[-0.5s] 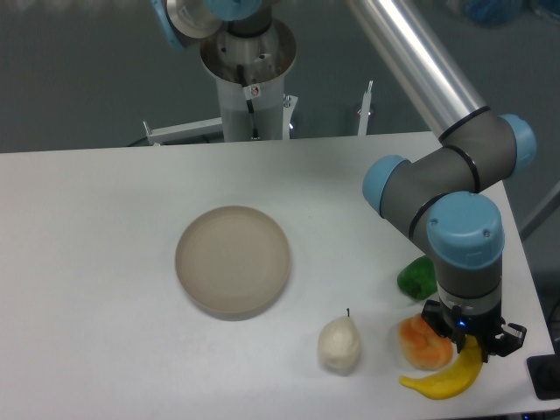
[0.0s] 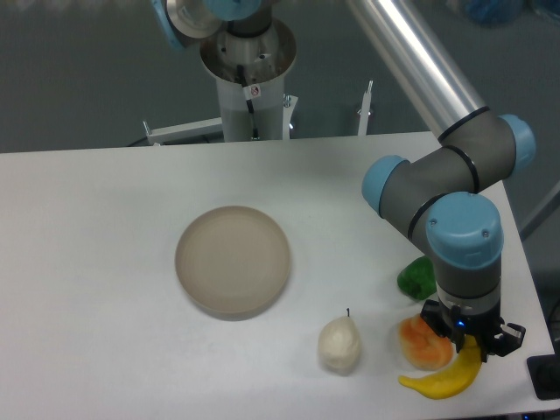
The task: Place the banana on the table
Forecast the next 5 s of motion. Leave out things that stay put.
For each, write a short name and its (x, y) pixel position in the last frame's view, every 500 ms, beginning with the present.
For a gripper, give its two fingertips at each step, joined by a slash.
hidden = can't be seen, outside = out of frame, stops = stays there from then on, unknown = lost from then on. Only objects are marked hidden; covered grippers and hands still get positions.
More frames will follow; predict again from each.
yellow banana: (453, 376) (453, 343) (453, 309) (440, 248) (400, 203) (369, 202) (351, 213) (349, 219) (351, 219) stops
gripper: (486, 355)/(465, 349) (484, 351)/(463, 344) (488, 309)/(468, 302) (478, 238)/(460, 230) (430, 191)/(415, 183) (387, 192)/(372, 185) (371, 201)/(357, 195) (368, 211)/(354, 205) (367, 212)/(352, 206) (390, 217)/(353, 203) (429, 228)/(382, 215)

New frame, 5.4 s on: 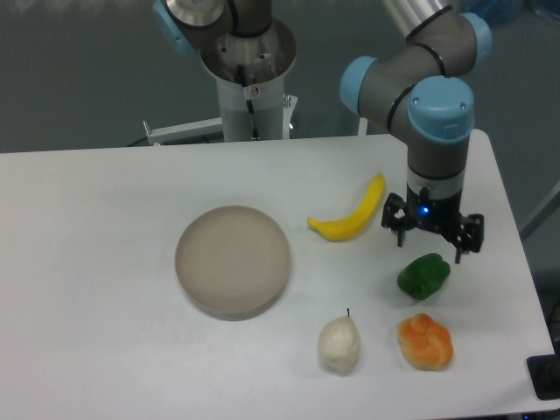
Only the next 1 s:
gripper: (457, 258)/(404, 243) (479, 279)/(423, 264) (490, 287)/(434, 272)

